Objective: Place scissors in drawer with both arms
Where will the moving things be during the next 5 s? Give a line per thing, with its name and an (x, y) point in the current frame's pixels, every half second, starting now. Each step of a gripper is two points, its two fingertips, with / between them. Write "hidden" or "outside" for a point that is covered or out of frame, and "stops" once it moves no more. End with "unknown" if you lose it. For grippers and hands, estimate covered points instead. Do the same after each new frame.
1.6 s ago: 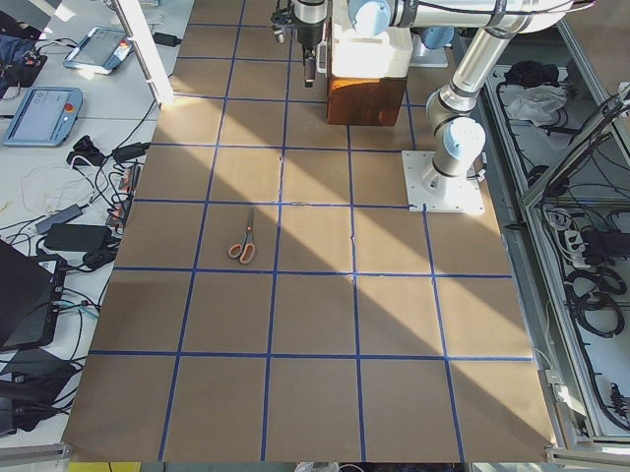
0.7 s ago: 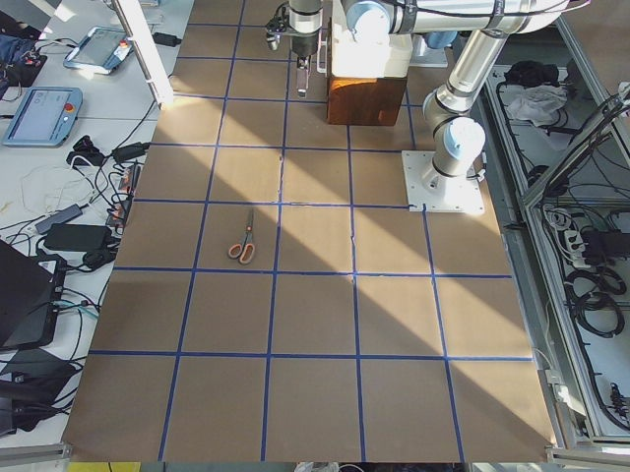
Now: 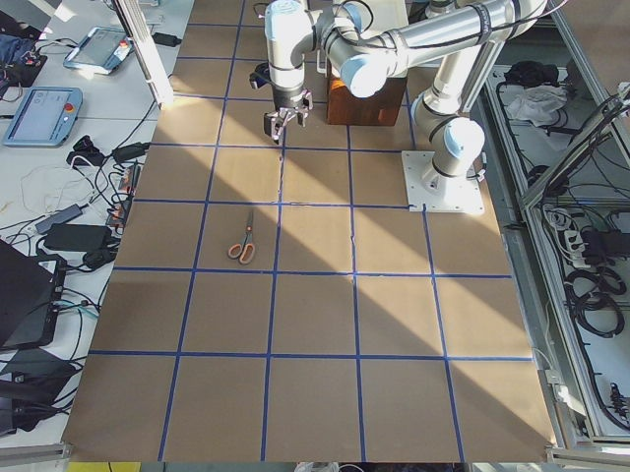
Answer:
robot's left gripper: (280, 142)/(301, 125) (265, 176)/(293, 164) (251, 203)/(280, 197) (240, 218)/(269, 216) (236, 226)/(263, 227) (236, 237)/(263, 237) (235, 240)/(261, 240) (234, 237)/(260, 238) (236, 238)/(258, 238) (241, 237)/(251, 238) (238, 228)/(248, 229)
robot's right gripper: (316, 43)/(296, 40) (319, 46)/(297, 49) (322, 51)/(300, 58) (321, 56)/(300, 63) (324, 57)/(302, 65) (325, 58)/(303, 66) (325, 59)/(303, 68) (323, 61)/(302, 69) (320, 62)/(299, 69) (317, 63)/(296, 70) (314, 63)/(292, 70)

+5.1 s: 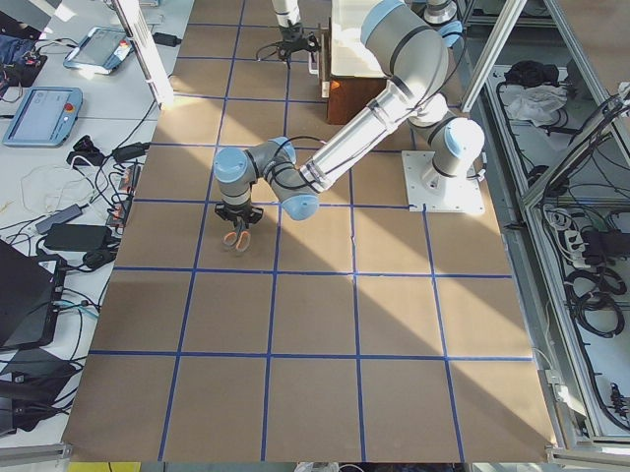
orange-handled scissors: (239, 227) (245, 206) (250, 186) (254, 168) (256, 159) (257, 152) (258, 149) (259, 147) (260, 145) (260, 143) (261, 138)
wooden drawer with white handle: (343, 65) (338, 65) (333, 65) (327, 65) (321, 65) (316, 65) (313, 65) (310, 65) stops
robot's left gripper: (238, 225)/(248, 227) (241, 205)/(252, 206) (250, 185)/(261, 186) (253, 164)/(263, 164) (254, 155)/(265, 155) (257, 151)/(267, 151) (258, 147)/(268, 147) (258, 146)/(268, 146) stops
robot's right gripper: (313, 64)/(292, 70) (310, 66)/(288, 71) (305, 64)/(283, 70) (298, 64)/(276, 69) (292, 63)/(270, 68) (285, 63)/(263, 67) (282, 65)/(260, 69) (281, 65)/(259, 70) stops

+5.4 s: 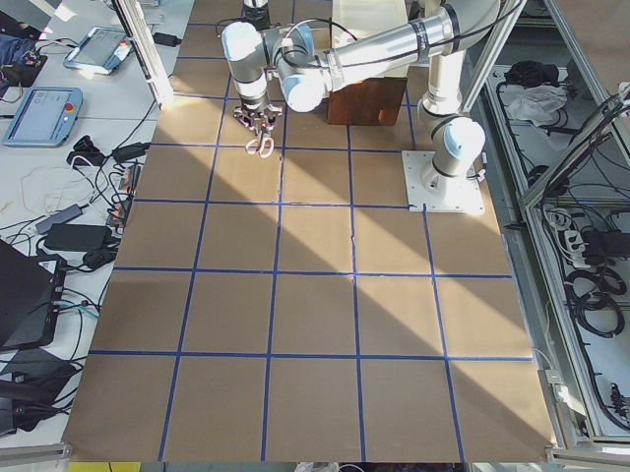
orange-handled scissors: (261, 135) (269, 111) (278, 88) (288, 69) (301, 61) (303, 61) (305, 74) stops
robot's left gripper: (259, 133)/(269, 133) (264, 108)/(274, 108) (276, 86)/(285, 86) (288, 71)/(297, 71) (300, 63)/(309, 63) (303, 62)/(311, 62) (304, 64)/(313, 64) (296, 55)/(319, 53) (280, 52)/(302, 41) (272, 75)/(286, 57) (279, 85)/(285, 66)
robot's right gripper: (277, 56)/(254, 57) (277, 25)/(255, 21) outside outside outside outside outside outside outside outside outside

